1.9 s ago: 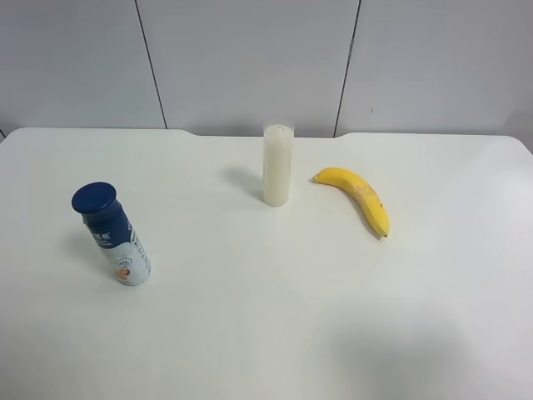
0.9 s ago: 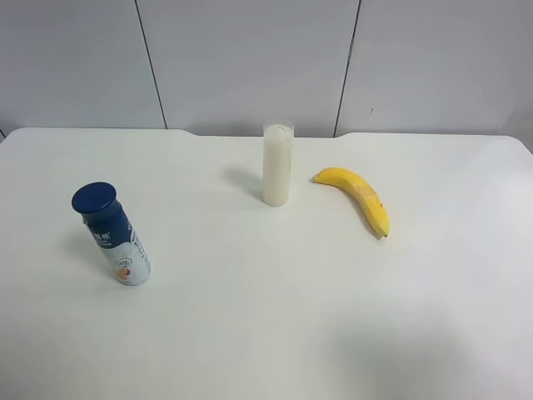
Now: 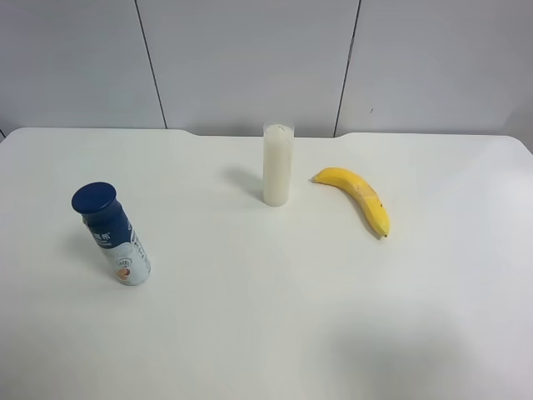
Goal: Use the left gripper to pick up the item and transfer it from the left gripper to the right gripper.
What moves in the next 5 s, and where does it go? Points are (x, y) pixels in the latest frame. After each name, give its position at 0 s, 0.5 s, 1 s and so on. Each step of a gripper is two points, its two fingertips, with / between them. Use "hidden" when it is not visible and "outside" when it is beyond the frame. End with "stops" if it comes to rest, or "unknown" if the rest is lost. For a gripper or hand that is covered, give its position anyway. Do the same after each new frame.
left gripper: outside outside outside (0, 173)/(52, 185) (0, 190)/(69, 201) (10, 187)/(103, 195) (30, 196)/(122, 209) (51, 205)/(135, 219) (63, 214)/(143, 229) (68, 220)/(147, 235) (76, 225)/(138, 236)

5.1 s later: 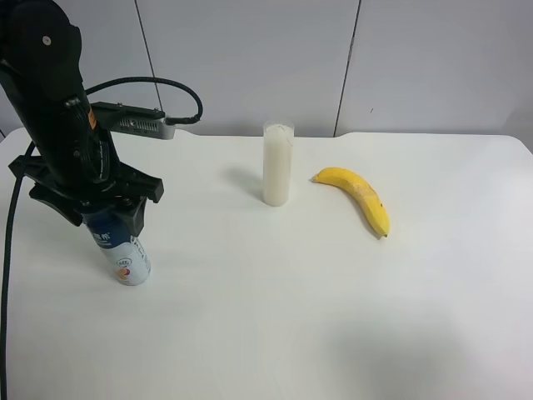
blue and white drink bottle: (113, 236) (115, 236) (125, 232) (134, 227) (179, 223) (225, 213) (259, 195) (273, 186) stops
left gripper: (78, 226)/(136, 236) (88, 226)/(129, 232) (94, 221)/(136, 224) (101, 216)/(144, 216) (143, 212)/(183, 205) (185, 204)/(225, 189) (216, 190)/(254, 166) (229, 182)/(265, 156) stops

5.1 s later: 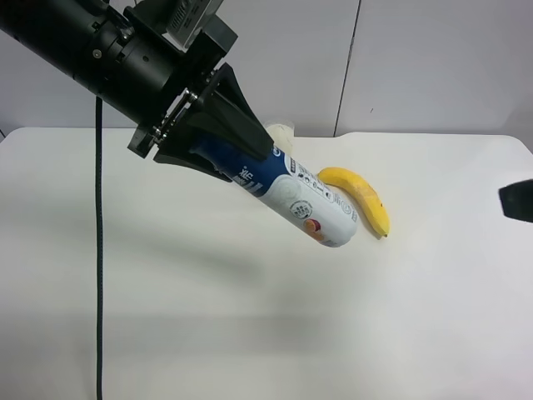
left gripper: (231, 182)/(268, 155) (232, 181)/(269, 154) (236, 180)/(273, 151) (236, 181)/(274, 151) (236, 183)/(273, 152) (237, 183)/(273, 153) (238, 184)/(275, 153) (239, 180)/(277, 149) (237, 174)/(278, 147) (235, 171)/(283, 140) (230, 170)/(289, 132)
right gripper: (501, 202)/(531, 133) (356, 225)/(394, 152) (314, 245)/(342, 162) (300, 237)/(329, 158) (276, 251)/(308, 173) (274, 247)/(305, 176) (282, 239)/(304, 188) (283, 238)/(304, 188) (283, 238)/(304, 188) (284, 240)/(305, 190) (286, 242)/(307, 191)

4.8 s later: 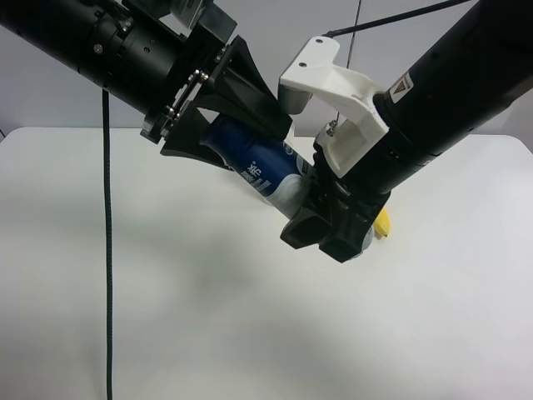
left gripper: (233, 170)/(287, 133) (226, 168)/(289, 128) (203, 133)/(254, 79) (179, 97)/(219, 30) (112, 56)/(143, 3) outside outside outside outside outside outside

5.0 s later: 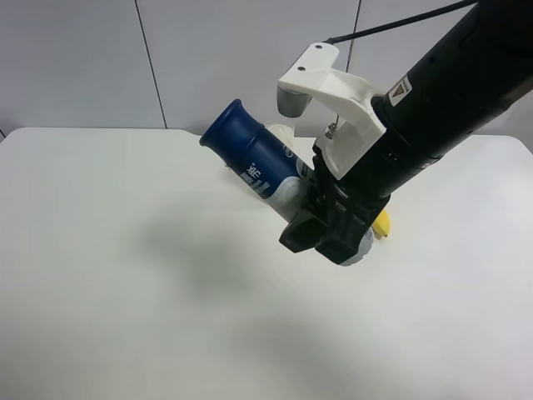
blue and white drink bottle: (286, 183) (318, 181) (391, 174) (474, 142) (478, 161) (462, 190) (456, 200) (453, 207) (449, 217) (444, 227) (444, 227)
right gripper: (285, 245)/(306, 193) (309, 242)/(331, 192) (370, 231)/(398, 182) (449, 188)/(483, 154) (454, 196)/(488, 175) (441, 219)/(472, 201) (438, 229)/(468, 211) (437, 236)/(466, 217) (431, 240)/(472, 223) (423, 241)/(481, 227) (444, 212)/(511, 197)

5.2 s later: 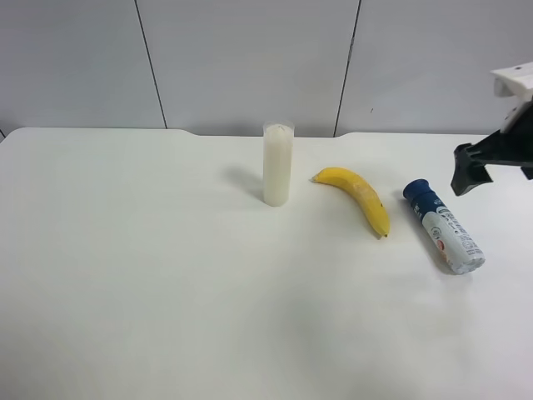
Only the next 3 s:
right gripper: (457, 193)/(530, 177) (525, 177)/(531, 162) outside outside outside outside outside

